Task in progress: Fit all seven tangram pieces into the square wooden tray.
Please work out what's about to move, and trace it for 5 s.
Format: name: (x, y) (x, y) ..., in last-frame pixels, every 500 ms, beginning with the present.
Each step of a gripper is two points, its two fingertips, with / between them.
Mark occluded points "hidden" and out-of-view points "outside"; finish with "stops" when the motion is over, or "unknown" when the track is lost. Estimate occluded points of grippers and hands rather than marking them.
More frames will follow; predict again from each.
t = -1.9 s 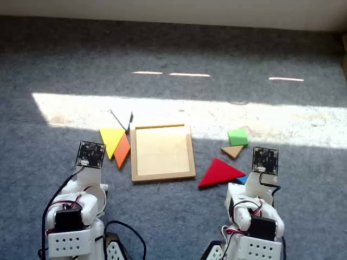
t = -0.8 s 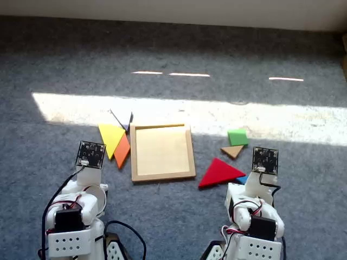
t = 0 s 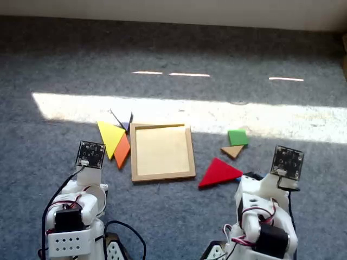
right gripper: (269, 178)/(250, 173) (273, 171)/(250, 164) (236, 173)/(213, 166) (234, 174)/(212, 163) (233, 175)/(213, 161) (233, 175)/(214, 161) (234, 176)/(217, 161) (235, 173)/(219, 158) (235, 169)/(214, 156) (229, 174)/(209, 162) (228, 175)/(208, 162)

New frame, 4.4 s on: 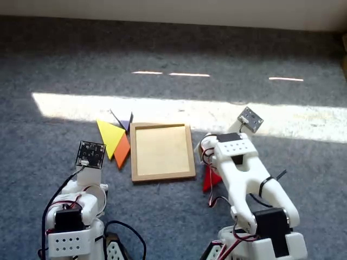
red large triangle: (219, 172) (218, 171) (218, 171) (218, 170) (218, 170) (219, 171) (218, 168) (216, 165) (198, 164) (176, 165) (153, 165)
right gripper: (230, 173)/(209, 161) (228, 175)/(208, 162) (228, 175)/(209, 161) (228, 174)/(211, 160) (228, 173)/(212, 160) (228, 174)/(213, 161) (228, 169)/(213, 155) (228, 163)/(212, 149) (210, 161)/(194, 148) (189, 160)/(172, 149) (167, 158)/(150, 150)

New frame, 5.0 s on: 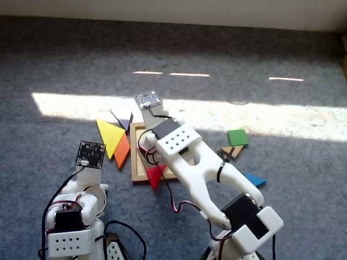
red large triangle: (153, 165) (148, 158) (147, 153) (156, 157) (151, 156) (147, 154) (145, 152) (144, 151) stops
right gripper: (167, 158)/(150, 150) (163, 155)/(147, 148) (165, 151)/(149, 147) (182, 147)/(162, 149) (171, 150)/(152, 155) (159, 152)/(142, 160) (163, 150)/(146, 155) (168, 149)/(152, 153) (183, 152)/(165, 155) (207, 153)/(184, 156) (227, 156)/(201, 158)

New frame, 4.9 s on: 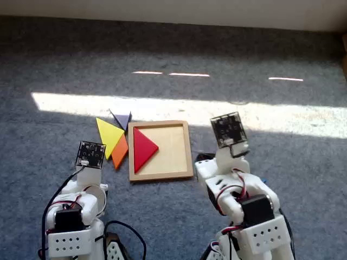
orange parallelogram: (120, 151) (120, 151) (120, 151) (120, 151) (120, 151) (120, 151) (120, 151) (120, 152) (119, 154) (118, 157) (118, 158)
left gripper: (88, 176)/(95, 177) (88, 176)/(95, 177) (88, 176)/(95, 177) (84, 172)/(91, 172) (73, 157)/(85, 158) (81, 141)/(108, 142) (93, 133)/(125, 134) (97, 133)/(128, 135) (97, 133)/(125, 137) stops
right gripper: (226, 154)/(200, 157) (232, 162)/(206, 164) (237, 170)/(213, 171) (240, 173)/(216, 174) (240, 173)/(216, 174) (241, 173)/(217, 173) stops

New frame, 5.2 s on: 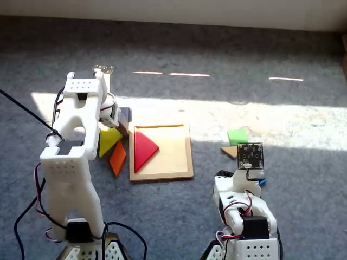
left gripper: (99, 131)/(127, 136) (99, 128)/(123, 133) (97, 124)/(125, 130) (94, 121)/(123, 126) (90, 118)/(119, 122) (90, 118)/(117, 123) (93, 124)/(120, 131) (97, 130)/(122, 139) (100, 127)/(118, 138) (98, 128)/(122, 136) (103, 127)/(121, 133)

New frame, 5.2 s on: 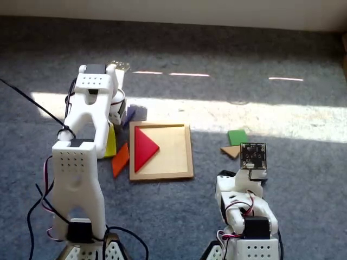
yellow large triangle: (106, 146) (105, 149) (105, 151) (105, 152) (107, 153) (110, 153) (114, 154) stops
orange parallelogram: (120, 160) (120, 160) (121, 160) (121, 161) (122, 164) (124, 169) (125, 174) stops
left gripper: (106, 126)/(119, 132) (100, 118)/(120, 126) (95, 131)/(115, 139) (90, 145)/(110, 153) (92, 150)/(112, 159) (99, 150)/(119, 160) (105, 150)/(125, 160) (105, 149)/(126, 159) (101, 146)/(124, 156) (94, 150)/(124, 158) (97, 153)/(125, 161)

